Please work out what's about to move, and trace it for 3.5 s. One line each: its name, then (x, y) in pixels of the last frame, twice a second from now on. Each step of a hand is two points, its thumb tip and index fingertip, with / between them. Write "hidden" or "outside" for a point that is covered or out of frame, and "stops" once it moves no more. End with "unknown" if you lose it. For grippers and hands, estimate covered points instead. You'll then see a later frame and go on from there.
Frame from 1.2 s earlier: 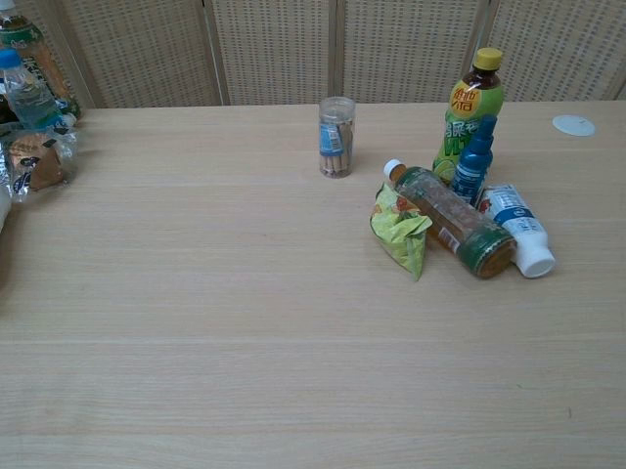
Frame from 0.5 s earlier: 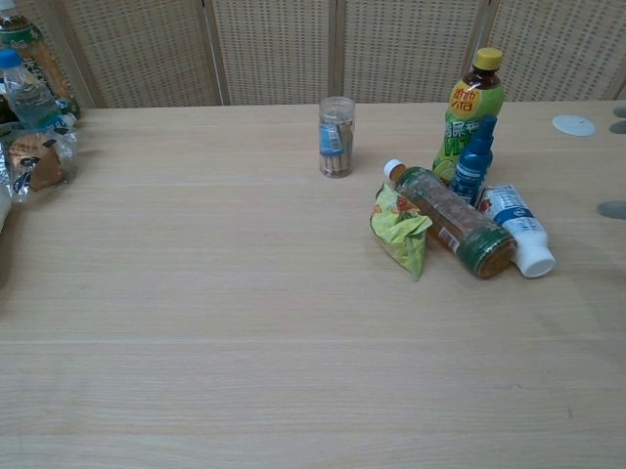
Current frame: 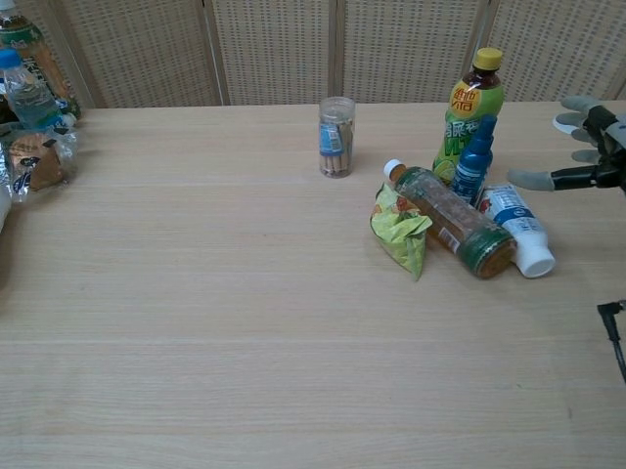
small blue spray bottle: (473, 165) (473, 165) (473, 165) (473, 165) (473, 165) (485, 150) (500, 131) (560, 49)
five-fingered robot hand: (510, 176)/(563, 102) (471, 183)/(534, 117) (457, 172)/(531, 121) (447, 173)/(530, 131) (443, 173)/(495, 150) (458, 154)/(500, 137) (477, 130)/(518, 116) (535, 49)/(588, 26)

